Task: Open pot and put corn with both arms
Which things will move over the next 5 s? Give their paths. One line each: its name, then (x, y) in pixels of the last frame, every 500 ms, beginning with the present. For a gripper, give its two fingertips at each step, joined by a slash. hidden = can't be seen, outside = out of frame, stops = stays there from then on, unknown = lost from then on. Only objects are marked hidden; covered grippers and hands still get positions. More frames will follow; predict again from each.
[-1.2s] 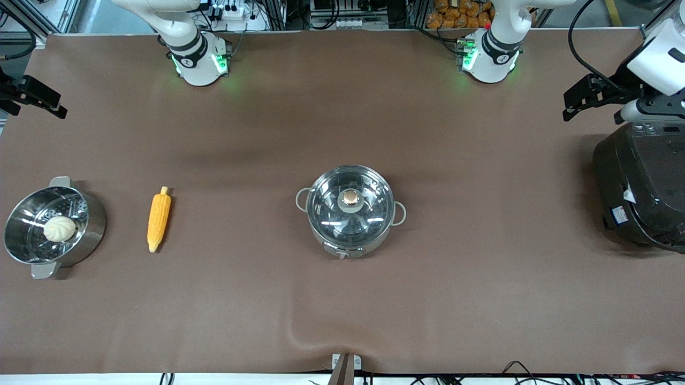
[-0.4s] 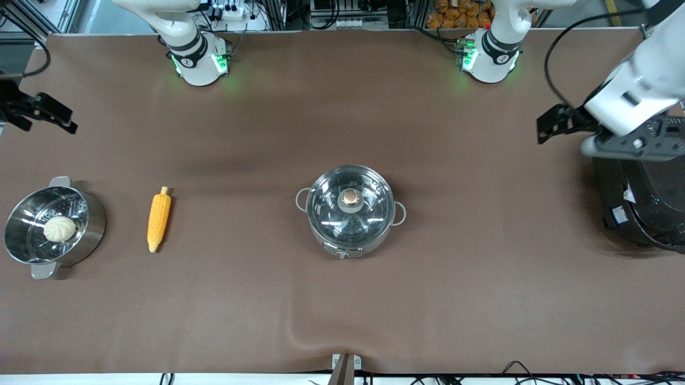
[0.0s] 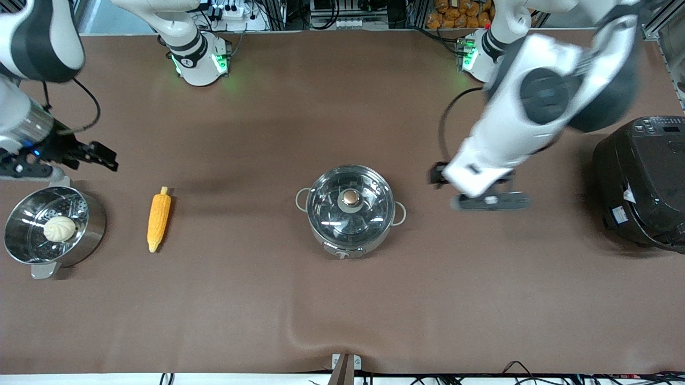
yellow corn cob: (158, 219) (158, 219) (158, 219) (175, 219) (194, 219) (212, 218) (271, 215) (331, 212) (345, 211) stops
glass pot lid with knob: (350, 203) (350, 203) (350, 203) (379, 211) (410, 219) (441, 228) (455, 235) (469, 242) stops
robot's left gripper: (438, 185)/(477, 185) (347, 192)/(381, 193) (336, 198)/(368, 200) (340, 202)/(360, 203) (345, 197)/(363, 198) (439, 229)/(458, 223) (478, 242)/(495, 235) (469, 245)/(483, 239) (472, 252)/(499, 240) (514, 215)/(550, 207) (544, 161)/(588, 158)
robot's right gripper: (79, 167)/(115, 168) (118, 202)/(149, 203) (140, 216)/(168, 216) (152, 217)/(168, 217) (151, 216)/(162, 214) (209, 212)/(221, 211) (329, 186)/(340, 186) (337, 202)/(354, 203) (309, 200)/(340, 205) (176, 225)/(213, 228) (66, 181)/(108, 180)

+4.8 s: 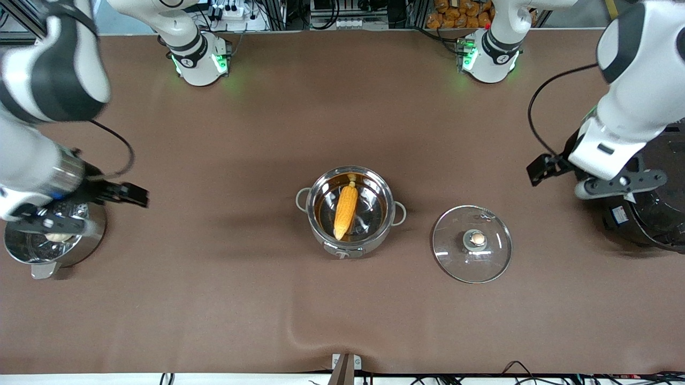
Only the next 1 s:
robot's left gripper: (534, 183)/(575, 177) (557, 137)/(603, 138) (561, 120)/(610, 122)
robot's right gripper: (106, 201)/(146, 203) (43, 152)/(86, 151) (14, 130)/(59, 129)

